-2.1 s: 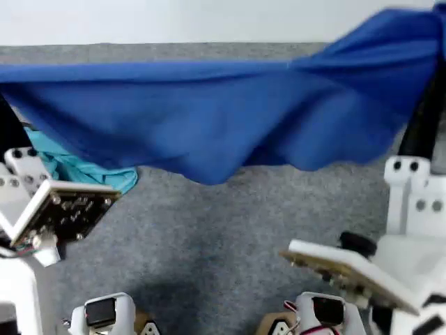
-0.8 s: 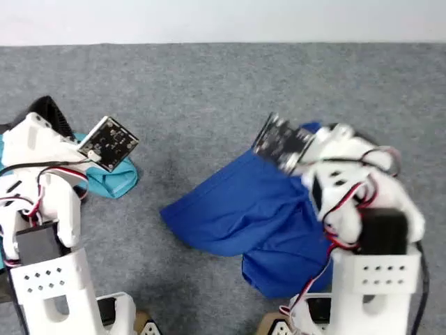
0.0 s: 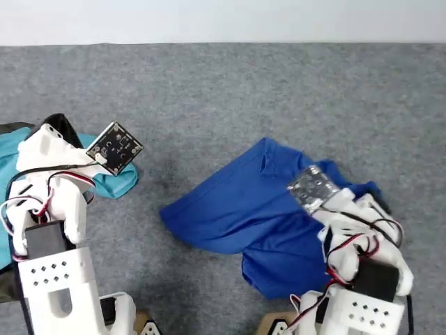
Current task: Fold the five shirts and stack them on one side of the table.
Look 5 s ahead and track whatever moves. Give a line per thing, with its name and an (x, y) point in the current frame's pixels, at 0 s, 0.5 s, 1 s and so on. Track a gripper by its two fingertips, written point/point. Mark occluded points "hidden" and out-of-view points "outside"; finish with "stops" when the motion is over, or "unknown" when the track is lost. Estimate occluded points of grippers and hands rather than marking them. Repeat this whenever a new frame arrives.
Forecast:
left gripper: (60, 115)/(43, 124) (70, 132)/(57, 134) (79, 156)/(69, 155) (84, 168)/(74, 165) (86, 169)/(75, 166) (88, 170)/(77, 167) (94, 164)/(83, 162) (118, 134)/(103, 137) (190, 143)/(172, 139) (256, 148)/(240, 139) (269, 150)/(259, 141)
right gripper: (371, 194)/(380, 200) (337, 210)/(360, 203) (296, 224)/(317, 214) (280, 241)/(300, 232) (279, 240)/(292, 235) (279, 240)/(285, 237) (294, 232)/(300, 230) (333, 208)/(339, 207) (361, 205)/(367, 205) (374, 205)/(380, 205) (378, 204)/(384, 204)

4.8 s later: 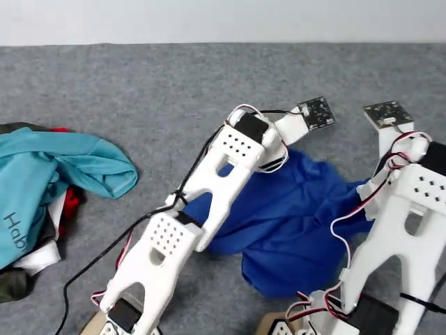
blue T-shirt: (277, 216) (277, 215) (274, 204) (256, 157) (261, 120) (244, 110) (237, 145) (229, 163) (239, 173) (244, 150) (246, 168)
left gripper: (270, 151)/(259, 141) (268, 148)/(260, 141) (251, 128)/(247, 125) (176, 48)/(170, 45) (65, 4)/(56, 1) (29, 8)/(19, 7) (6, 47)/(0, 49) (51, 47)/(43, 47) (126, 86)/(121, 85) (150, 75)/(145, 73) (150, 99)/(145, 97)
right gripper: (378, 204)/(383, 204) (378, 203)/(384, 203) (385, 192)/(390, 192) (413, 136)/(420, 135) (442, 87)/(445, 89) outside outside outside (354, 68)/(360, 68) (356, 32)/(362, 30) (348, 86)/(353, 86)

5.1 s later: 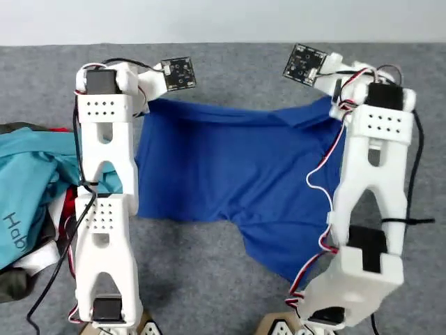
blue T-shirt: (247, 174) (244, 185) (244, 192) stops
left gripper: (149, 106)/(145, 104) (136, 143)/(132, 140) (133, 173)/(129, 169) (132, 176)/(127, 168) (134, 173)/(128, 158) (152, 174)/(146, 164) (147, 193)/(144, 187) (175, 189)/(173, 182) (217, 207)/(216, 199) (262, 246)/(264, 237) (279, 255)/(281, 247)
right gripper: (346, 102)/(351, 102) (339, 151)/(344, 151) (329, 204)/(334, 204) (321, 238)/(332, 234) (320, 217)/(340, 210) (312, 177)/(328, 169) (314, 170)/(325, 165) (328, 162)/(340, 158) (360, 164)/(374, 161) (411, 187)/(424, 186) (432, 206)/(443, 206)

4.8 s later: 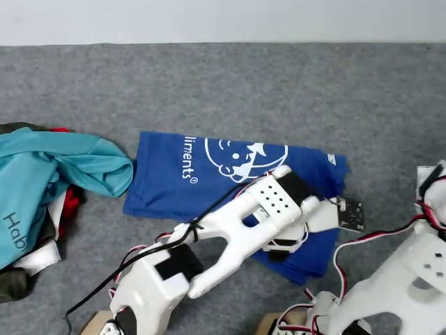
blue T-shirt: (247, 194) (244, 189) (239, 182) (235, 177) stops
left gripper: (275, 260)/(277, 251) (287, 247)/(288, 241) (286, 222)/(286, 217) (270, 191)/(268, 185) (263, 184)/(259, 178) (262, 186)/(256, 175) (255, 177)/(246, 163) (248, 164)/(235, 149) (220, 162)/(204, 150) (187, 162)/(168, 155) (155, 163)/(132, 159)
right gripper: (432, 206)/(443, 206) (432, 206)/(443, 206) (432, 206)/(443, 206) (432, 206)/(443, 206) (426, 207)/(438, 207) (413, 210)/(425, 210) (403, 216)/(415, 216) (394, 223)/(407, 223) (387, 230)/(400, 230) (381, 236)/(394, 236) (375, 243)/(387, 243)

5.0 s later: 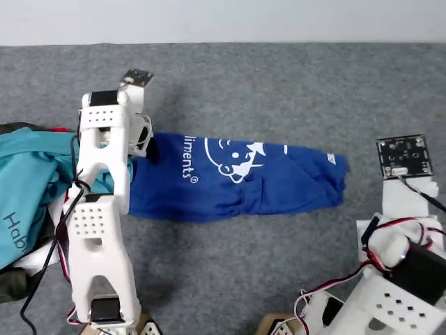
blue T-shirt: (235, 177) (237, 177) (244, 177) (262, 177) (281, 178) (286, 179) (287, 180) (289, 180) (289, 180) (289, 180) (298, 184)
left gripper: (155, 163)/(132, 159) (155, 163)/(149, 161) (178, 163)/(173, 161) (220, 156)/(214, 153) (277, 163)/(271, 159) (276, 156)/(266, 150) (261, 144)/(244, 136) (245, 133)/(223, 122) (152, 144)/(130, 138) (59, 155)/(36, 154) (45, 161)/(22, 159)
right gripper: (375, 243)/(387, 243) (374, 243)/(387, 243) (374, 243)/(387, 243) (375, 244)/(387, 244) (375, 244)/(387, 244) (371, 242)/(383, 242) (365, 240)/(379, 240) (360, 239)/(374, 239) (311, 214)/(324, 210) (263, 190)/(275, 181) (312, 207)/(321, 202)

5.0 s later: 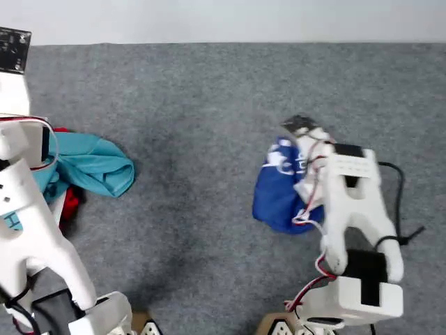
blue T-shirt: (298, 184) (300, 187) (302, 190) (301, 189) (297, 187) (293, 185) (289, 184) (289, 184) (289, 184) (293, 181) (298, 179)
left gripper: (45, 161)/(22, 159) (47, 161)/(25, 159) (49, 161)/(26, 160) (49, 161)/(26, 160) (49, 161)/(26, 160) (49, 161)/(26, 160) (49, 161)/(26, 160) (49, 161)/(26, 160) (49, 161)/(26, 160) (51, 163)/(29, 162) (54, 166)/(31, 165)
right gripper: (312, 207)/(321, 202) (324, 195)/(333, 191) (320, 194)/(328, 190) (302, 181)/(310, 177) (287, 174)/(295, 169) (264, 177)/(272, 173) (243, 179)/(250, 174) (289, 169)/(296, 167) (309, 170)/(317, 169) (315, 171)/(323, 170) (319, 171)/(327, 170)

